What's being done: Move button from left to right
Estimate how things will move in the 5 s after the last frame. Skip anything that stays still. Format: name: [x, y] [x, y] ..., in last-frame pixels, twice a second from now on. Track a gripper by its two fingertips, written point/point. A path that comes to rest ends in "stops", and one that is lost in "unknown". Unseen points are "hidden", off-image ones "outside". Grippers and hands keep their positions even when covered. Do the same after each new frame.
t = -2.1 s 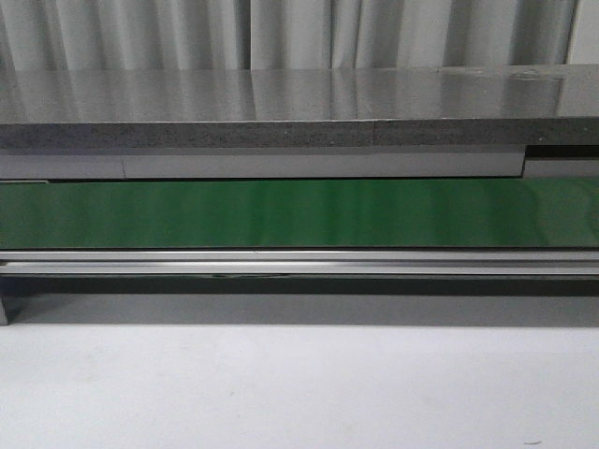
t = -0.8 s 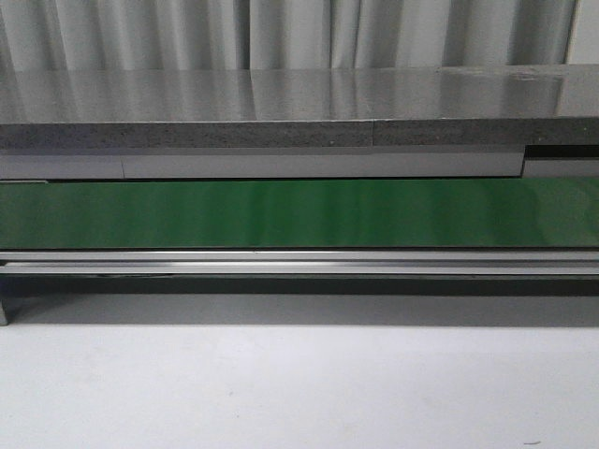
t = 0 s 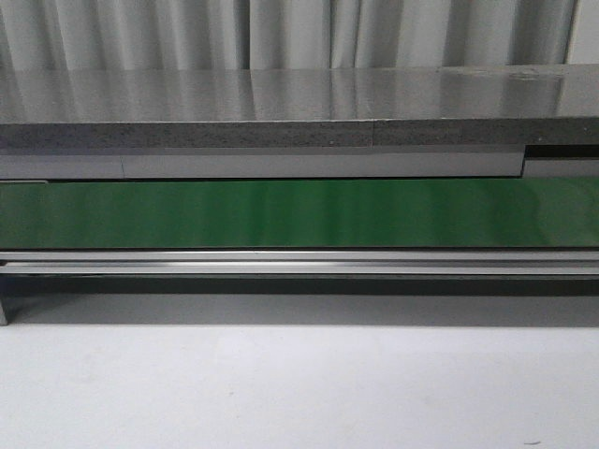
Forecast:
robot's left gripper: outside outside outside outside outside outside outside outside outside outside outside/[3, 190]

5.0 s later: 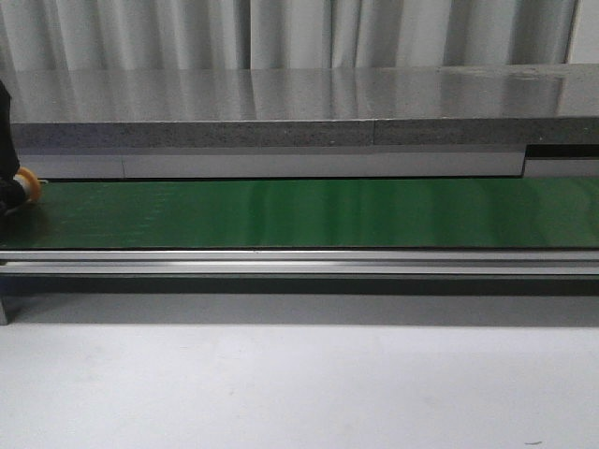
black push button with yellow cap: [4, 198] [33, 201] [62, 201] [93, 201] [127, 201] [164, 201] [203, 201] [239, 201] [271, 200] [309, 200] [348, 200]
robot's left gripper: outside/[3, 189] outside outside outside stops

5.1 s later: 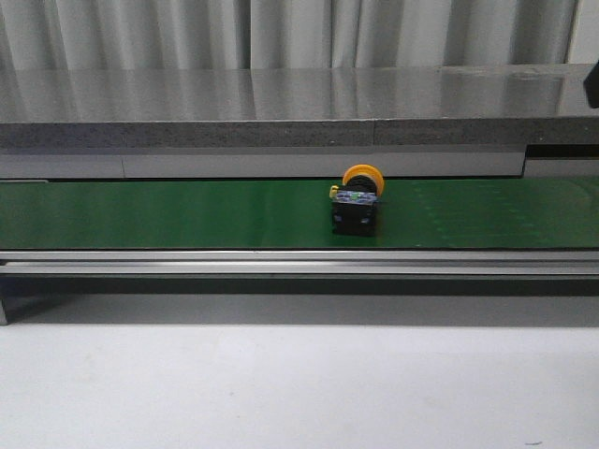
black push button with yellow cap: [357, 200] [400, 200] [439, 200] [463, 200] hidden hidden hidden hidden hidden hidden hidden
robot's right gripper: [586, 102]/outside [446, 136]/[512, 148] [415, 187]/[476, 188] [431, 216]/[473, 214] [503, 131]/[546, 127] outside outside outside outside outside outside

